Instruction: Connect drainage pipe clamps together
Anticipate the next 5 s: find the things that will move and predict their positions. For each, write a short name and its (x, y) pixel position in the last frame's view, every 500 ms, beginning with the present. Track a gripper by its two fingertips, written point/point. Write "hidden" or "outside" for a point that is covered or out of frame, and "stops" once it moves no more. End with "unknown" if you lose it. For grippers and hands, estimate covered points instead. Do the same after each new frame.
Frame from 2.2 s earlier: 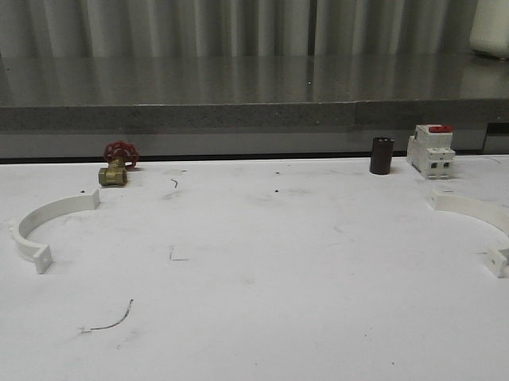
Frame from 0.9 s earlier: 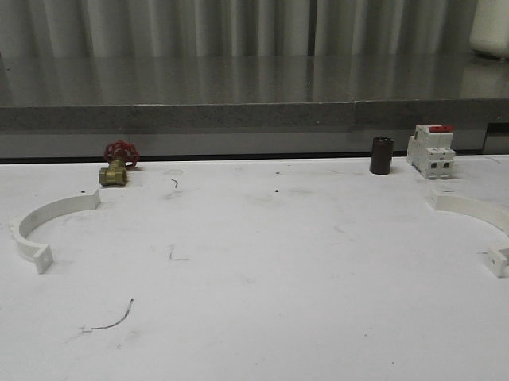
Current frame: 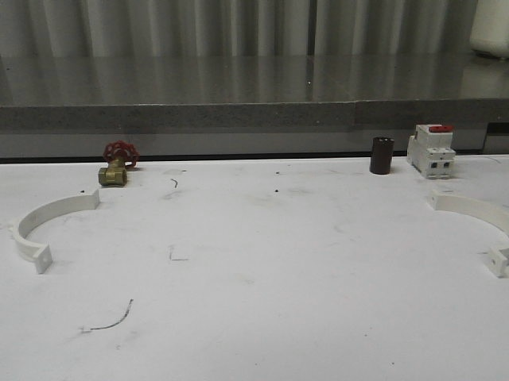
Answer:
white half-ring pipe clamp: (52, 229) (52, 229) (52, 229) (52, 229) (54, 229) (120, 201) (220, 191) (267, 219) (269, 233) stops
robot's left gripper: outside outside outside outside/(34, 207) (13, 232)/(39, 232) (43, 216)/(57, 217) (197, 177)/(212, 179) (237, 216)/(252, 217) (231, 228)/(247, 228) (224, 199)/(255, 203) (125, 49)/(154, 55)

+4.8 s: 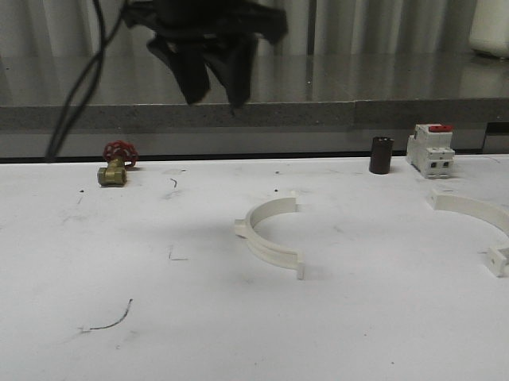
white half-ring pipe clamp: (479, 230) (479, 230) (479, 230) (479, 230) (479, 230) (479, 230) (479, 230) (472, 161) (464, 92) (388, 141) (352, 174)
robot's left gripper: (194, 94)/(223, 101) (23, 40)/(55, 48) outside outside stops
robot's right gripper: outside outside outside outside outside outside outside outside (494, 83)/outside (389, 115)/(411, 115) (363, 187)/(384, 188)

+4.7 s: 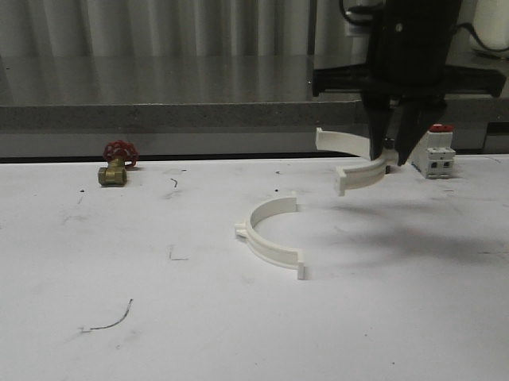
white half-ring pipe clamp: (357, 161) (348, 183) (339, 205) (330, 226) (330, 228) (329, 230) stops
robot's right gripper: (376, 156)/(398, 157) (358, 205)/(378, 207) (349, 222)/(369, 225) (348, 222)/(369, 224) (350, 222)/(370, 225) (347, 228)/(367, 230) (347, 228)/(367, 230) (341, 230)/(369, 233) (382, 137)/(411, 135) outside outside

